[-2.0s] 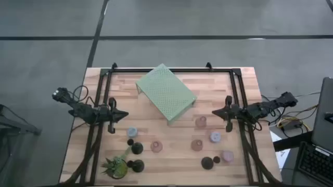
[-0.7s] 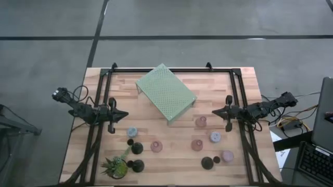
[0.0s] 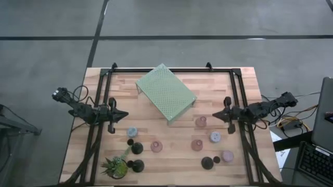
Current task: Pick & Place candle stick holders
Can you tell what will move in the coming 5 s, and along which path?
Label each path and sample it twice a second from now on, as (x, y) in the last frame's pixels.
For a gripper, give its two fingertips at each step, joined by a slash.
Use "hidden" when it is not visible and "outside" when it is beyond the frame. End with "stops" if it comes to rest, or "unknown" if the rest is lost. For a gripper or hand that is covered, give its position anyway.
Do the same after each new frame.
black metal candlestick: (210, 162) (210, 162) (210, 162) (210, 162) (210, 162) (210, 162) (211, 162) (209, 157) (207, 152) (204, 130) (198, 104)
robot's right gripper: (212, 115)/(212, 115) (224, 132)/(224, 131) (220, 148)/(218, 146) (221, 160)/(216, 154) (215, 169)/(210, 163) (213, 168)/(210, 164) (213, 167)/(211, 164) (212, 165)/(212, 165) (209, 154)/(209, 154) (204, 128)/(204, 128) (199, 101)/(199, 101)

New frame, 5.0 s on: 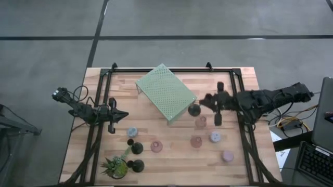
black metal candlestick: (199, 105) (187, 89) (172, 71) (168, 60) (166, 59) (164, 61) (163, 62) (163, 63) stops
robot's right gripper: (199, 102)/(199, 102) (185, 85)/(186, 84) (170, 67)/(170, 66) (165, 55)/(165, 54) (161, 55)/(161, 55) (162, 55)/(162, 55) (160, 58)/(161, 57) (160, 59)/(160, 58) (159, 60)/(160, 57) (163, 68)/(164, 62) (171, 77)/(172, 71)

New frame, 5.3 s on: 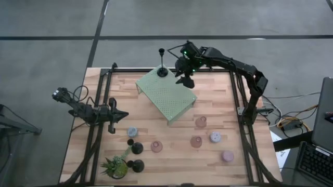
pink glass candle holder: (201, 122) (201, 122) (201, 122) (201, 122) (201, 122) (201, 122) (201, 122) (200, 122) (200, 122) (196, 117) (178, 103)
robot's right gripper: (176, 84)/(175, 78) (187, 107)/(184, 102) (204, 118)/(203, 112) (206, 122)/(205, 115) (204, 123)/(203, 116) (204, 124)/(203, 117) (203, 124)/(202, 117) (202, 124)/(201, 118) (200, 124)/(199, 118) (195, 118)/(194, 111) (178, 104)/(179, 97)

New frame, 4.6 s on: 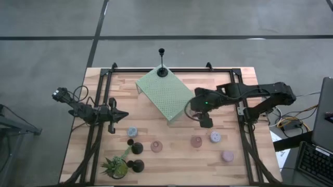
pink glass candle holder: (195, 115) (174, 100) (163, 89) (159, 81) (159, 81) (160, 83) (161, 84) (162, 85) (161, 85) (161, 84) (159, 82)
robot's right gripper: (192, 116)/(191, 109) (175, 99)/(176, 93) (162, 87)/(164, 81) (158, 80)/(160, 75) (158, 81)/(161, 75) (156, 80)/(158, 74) (163, 84)/(165, 77) (166, 88)/(166, 88) (164, 91)/(164, 91) (164, 89)/(164, 89) (163, 84)/(163, 84)

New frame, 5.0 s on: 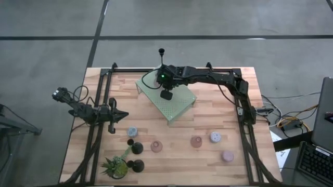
pink glass candle holder: (159, 82) (158, 81) (157, 79) (155, 77) stops
robot's right gripper: (163, 84)/(163, 84) (163, 86)/(163, 86) (160, 84)/(160, 84) (158, 80)/(158, 80) (157, 77)/(157, 77) (158, 80)/(158, 80) (156, 81)/(156, 81) (155, 78)/(155, 78) (160, 90)/(160, 90) (175, 101)/(175, 101) (198, 117)/(198, 117)

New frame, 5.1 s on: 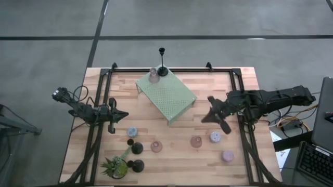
robot's right gripper: (201, 122)/(201, 122) (218, 143)/(218, 141) (229, 158)/(231, 151) (229, 161)/(233, 149) (227, 163)/(230, 151) (228, 163)/(231, 151) (226, 163)/(230, 151) (227, 162)/(230, 151) (227, 162)/(229, 152) (227, 163)/(229, 153) (218, 153)/(219, 142)

